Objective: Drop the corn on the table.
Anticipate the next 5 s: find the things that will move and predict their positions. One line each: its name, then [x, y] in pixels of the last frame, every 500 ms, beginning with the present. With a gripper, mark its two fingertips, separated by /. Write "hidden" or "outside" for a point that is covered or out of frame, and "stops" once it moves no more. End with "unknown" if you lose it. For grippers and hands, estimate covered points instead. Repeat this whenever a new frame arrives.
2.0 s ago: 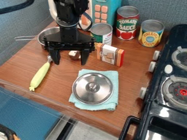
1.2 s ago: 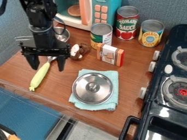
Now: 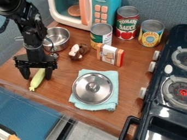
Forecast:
spoon with yellow-green handle: [43, 72] [39, 70] [38, 55] [40, 37] [43, 34] [45, 36] [45, 37] [45, 38] [44, 41] [41, 45] [37, 47]
small steel pan with wire handle: [51, 39] [51, 39] [51, 39] [51, 39] [51, 39] [51, 39] [50, 40] [48, 41] [46, 45] [42, 48] [41, 50]
black robot gripper: [27, 79]/[48, 79] [32, 76]/[45, 76] [32, 62]/[45, 61] [34, 43]/[48, 40] [38, 40]/[51, 37] [40, 42]/[53, 38] [41, 43]/[53, 39] [41, 44]/[53, 39] [40, 48]/[52, 40] [37, 51]/[48, 42] [32, 54]/[44, 44]

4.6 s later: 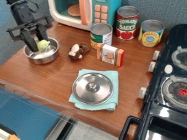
spoon with yellow-green handle: [40, 46] [37, 47] [33, 48] [34, 47] [37, 44] [40, 54] [38, 58] [36, 64] [33, 70] [32, 73] [34, 73]
small steel pan with wire handle: [41, 49] [41, 50] [40, 51] [40, 51] [40, 51] [37, 54] [35, 57] [31, 62] [26, 68] [26, 70] [26, 71]
black robot gripper: [35, 52]/[47, 43] [31, 54]/[43, 44] [28, 56]/[39, 46] [28, 55]/[40, 45] [32, 51]/[44, 42] [36, 61]/[48, 52] [35, 66]/[47, 57] [32, 71]/[45, 62] [30, 78]/[42, 69] [29, 80]/[41, 71] [31, 80]/[43, 71]

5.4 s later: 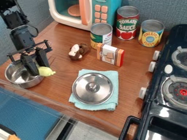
spoon with yellow-green handle: [39, 70] [42, 67] [45, 63] [49, 56] [52, 51] [55, 47] [57, 44] [55, 39] [58, 35] [65, 36] [63, 35]
small steel pan with wire handle: [27, 71] [28, 68] [32, 63] [36, 57] [37, 52] [38, 49] [39, 46] [39, 43] [42, 39] [48, 37] [49, 37]
black robot gripper: [36, 75]/[48, 68] [40, 72]/[51, 65] [44, 67]/[54, 61] [47, 60]/[57, 54] [50, 55]/[60, 49] [53, 50]/[63, 45] [55, 47]/[64, 41] [54, 42]/[63, 37] [56, 39]/[65, 33] [63, 39]/[72, 34] [61, 39]/[71, 34]

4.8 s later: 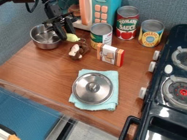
spoon with yellow-green handle: [66, 36] [58, 34] [50, 31] [41, 34] [37, 55] [41, 58] [41, 66] [40, 70] stops
black robot gripper: [65, 40]/[74, 35] [55, 38]/[66, 32] [45, 35]/[58, 30] [36, 39]/[50, 34] [33, 62]/[44, 58] [39, 64]/[48, 60] [41, 72]/[50, 68] [40, 77]/[50, 72] [39, 73]/[55, 65] [43, 66]/[63, 60] [47, 57]/[71, 55]

